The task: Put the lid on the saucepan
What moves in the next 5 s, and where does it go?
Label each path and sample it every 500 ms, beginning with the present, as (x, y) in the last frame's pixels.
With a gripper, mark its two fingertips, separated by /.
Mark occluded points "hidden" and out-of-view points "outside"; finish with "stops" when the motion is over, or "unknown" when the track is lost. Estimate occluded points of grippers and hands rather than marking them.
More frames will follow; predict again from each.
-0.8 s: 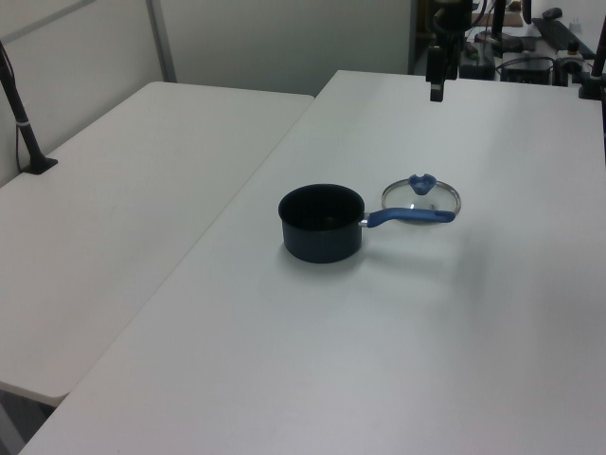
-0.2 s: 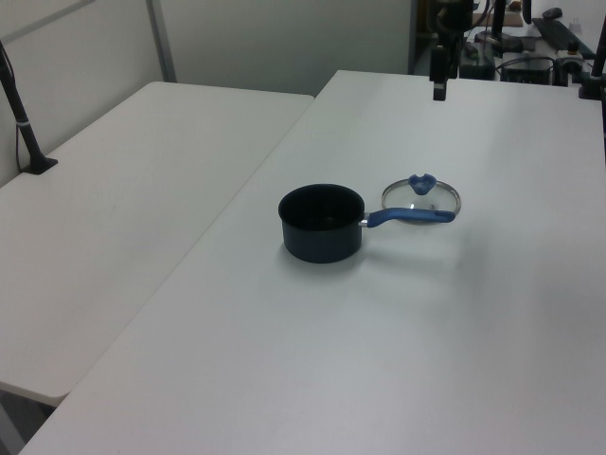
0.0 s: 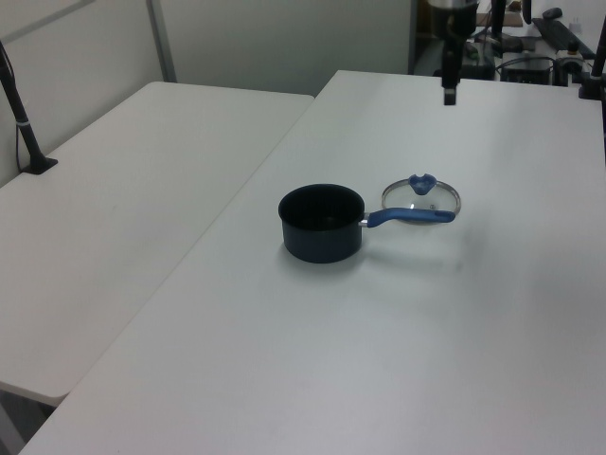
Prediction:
glass lid with blue knob: (421, 199) (421, 199) (421, 199) (418, 195) (398, 175) (359, 157) (322, 190) (320, 195) (323, 202) stops
gripper: (455, 85)/(451, 105) (450, 132)/(456, 152) (428, 171)/(435, 193) (422, 178)/(427, 193) (404, 149)/(405, 163) (363, 139)/(361, 152) (326, 168)/(322, 183) (325, 170)/(321, 187) (326, 179)/(323, 196) (334, 171)/(328, 196) (396, 110)/(384, 133)

